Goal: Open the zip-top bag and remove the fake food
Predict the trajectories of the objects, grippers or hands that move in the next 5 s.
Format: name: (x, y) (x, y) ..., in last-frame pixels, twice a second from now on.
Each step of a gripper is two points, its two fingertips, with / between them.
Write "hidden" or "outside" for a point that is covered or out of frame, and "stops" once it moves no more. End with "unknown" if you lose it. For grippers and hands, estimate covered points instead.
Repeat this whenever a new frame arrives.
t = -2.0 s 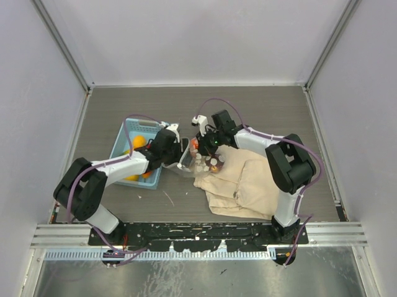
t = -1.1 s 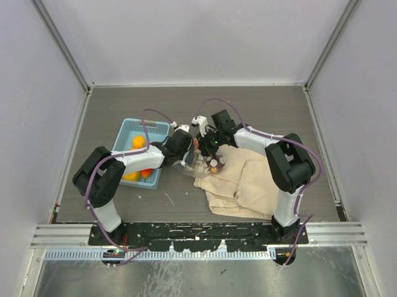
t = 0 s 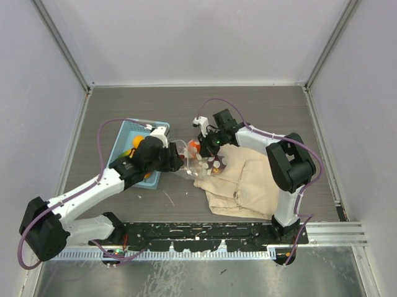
dark purple fake fruit: (216, 165) (216, 165) (217, 165) (217, 164) (216, 163) (216, 163) (216, 163) (215, 163) (215, 163) (213, 165) (207, 168)
small red fake fruit: (181, 158) (171, 158) (161, 160) (155, 161) (149, 162) (146, 162) hidden hidden hidden hidden hidden
robot's left gripper: (171, 161)/(182, 162) (162, 163)/(172, 162) (152, 164)/(163, 164) (143, 168)/(155, 168) (136, 171)/(157, 169) (138, 169)/(159, 168) (159, 166)/(171, 166) (170, 166)/(180, 165) (176, 168)/(187, 168) (182, 169)/(193, 169) (188, 171)/(200, 172)
robot's right gripper: (200, 156)/(200, 156) (200, 156)/(201, 156) (201, 156)/(202, 156) (203, 152)/(203, 151) (206, 146)/(206, 146) (209, 141)/(209, 140) (211, 150)/(212, 144) (211, 152)/(212, 143) (226, 167)/(221, 151) (225, 170)/(221, 161) (219, 169)/(218, 166)

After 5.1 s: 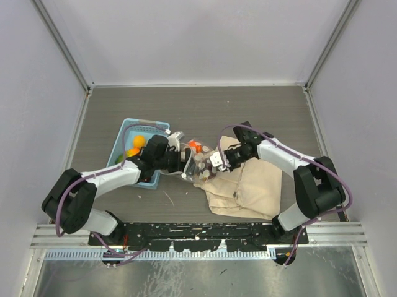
orange fake fruit: (195, 147) (196, 148) (196, 148) (192, 148) (189, 148) (188, 147) (187, 147) (187, 147) (187, 147) (188, 147) (192, 144)
dark purple fake fruit: (205, 168) (200, 168) (197, 167) (194, 167) (189, 167) (184, 167) (180, 167) (178, 167) (172, 168) (165, 171) (159, 170)
robot's left gripper: (189, 171)/(201, 172) (193, 173)/(207, 176) (194, 175)/(207, 178) (189, 171)/(201, 174) (182, 169)/(195, 172) (178, 168)/(190, 171) (175, 169)/(187, 170) (176, 168)/(186, 164) (166, 169)/(178, 169) (159, 171)/(172, 172) (155, 171)/(168, 171)
robot's right gripper: (218, 170)/(216, 166) (213, 173)/(212, 171) (210, 172)/(209, 171) (212, 168)/(212, 168) (217, 163)/(217, 163) (217, 162)/(217, 162) (217, 161)/(217, 161) (217, 158)/(217, 158) (219, 155)/(219, 155) (221, 154)/(221, 154) (226, 151)/(226, 151)

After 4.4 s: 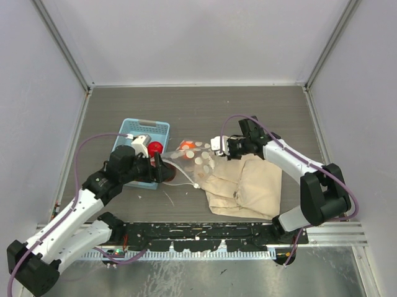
clear polka-dot zip-top bag: (192, 163) (194, 162) (196, 161) (196, 161) (196, 161) (196, 161) (196, 161) (196, 161) (197, 161) (199, 161) (200, 160)
orange fake fruit: (187, 147) (191, 145) (194, 142) (195, 142) (195, 142) (195, 142) (195, 142) (196, 142) (197, 142) (200, 142) (203, 141)
dark purple fake fruit: (166, 171) (161, 170) (155, 169) (148, 167) (146, 165) (143, 163) (144, 166) (145, 169) (147, 172) stops
robot's left gripper: (159, 171)/(172, 172) (157, 170)/(170, 171) (148, 171)/(162, 172) (140, 170)/(155, 171) (136, 168)/(152, 169) (133, 165)/(150, 166) (128, 163)/(145, 163) (121, 162)/(144, 159) (155, 162)/(166, 166) (171, 160)/(180, 175) (172, 157)/(182, 176)
robot's right gripper: (220, 155)/(220, 154) (225, 151)/(225, 151) (226, 151)/(226, 151) (227, 150)/(227, 150) (227, 150)/(227, 150) (227, 150)/(227, 150) (227, 150)/(227, 150) (227, 150)/(227, 150) (228, 151)/(228, 151) (232, 153)/(232, 153) (233, 154)/(233, 154)

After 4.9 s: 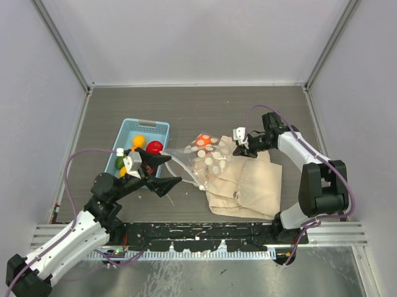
clear polka-dot zip-top bag: (200, 160) (201, 160) (201, 160) (201, 160) (200, 160) (200, 160) (205, 158) (208, 156) (208, 156) (204, 156) (203, 157)
robot's left gripper: (172, 157)/(182, 176) (174, 156)/(184, 175) (176, 155)/(186, 172) (175, 156)/(184, 165) (171, 170)/(174, 172) (179, 166)/(183, 167) (184, 160)/(189, 162) (189, 158)/(195, 162) (195, 155)/(200, 160) (192, 151)/(200, 159) (188, 149)/(199, 162)
robot's right gripper: (233, 154)/(233, 154) (233, 154)/(233, 154) (233, 154)/(233, 154) (234, 155)/(234, 154) (234, 154)/(234, 154) (234, 156)/(233, 155) (235, 144)/(235, 132) (218, 138)/(215, 123) (213, 143)/(209, 134) (205, 149)/(205, 149) (206, 157)/(206, 156)

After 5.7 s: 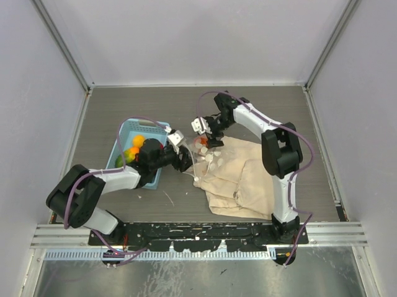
clear polka-dot zip-top bag: (205, 157) (200, 159) (193, 160) (196, 170) (202, 182) (200, 180) (199, 177) (199, 175) (202, 173) stops
orange fake fruit: (202, 144) (198, 150) (194, 158) (194, 163) (194, 170) (195, 169) (193, 170) (191, 170) (190, 167) (190, 167) (193, 169)
robot's left gripper: (189, 150)/(197, 160) (187, 150)/(194, 157) (183, 145)/(191, 153) (185, 152)/(194, 166) (187, 166)/(194, 184) (187, 164)/(194, 183) (187, 161)/(195, 181) (186, 160)/(195, 178) (189, 161)/(197, 174) (189, 158)/(198, 171) (192, 161)/(200, 173)
robot's right gripper: (207, 148)/(200, 133) (204, 148)/(203, 146) (202, 151)/(202, 151) (205, 164)/(205, 164) (205, 164)/(205, 164) (206, 165)/(206, 164) (202, 166)/(201, 161) (197, 166)/(197, 166) (200, 167)/(200, 167) (208, 165)/(208, 164) (213, 164)/(213, 164)

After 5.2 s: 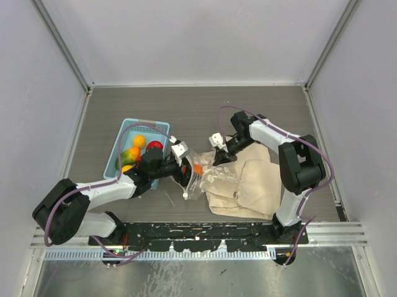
robot's right gripper: (213, 165)/(213, 165) (217, 169)/(211, 155) (208, 172)/(203, 161) (205, 169)/(205, 169) (207, 171)/(207, 171) (210, 171)/(210, 171) (211, 170)/(211, 170) stops

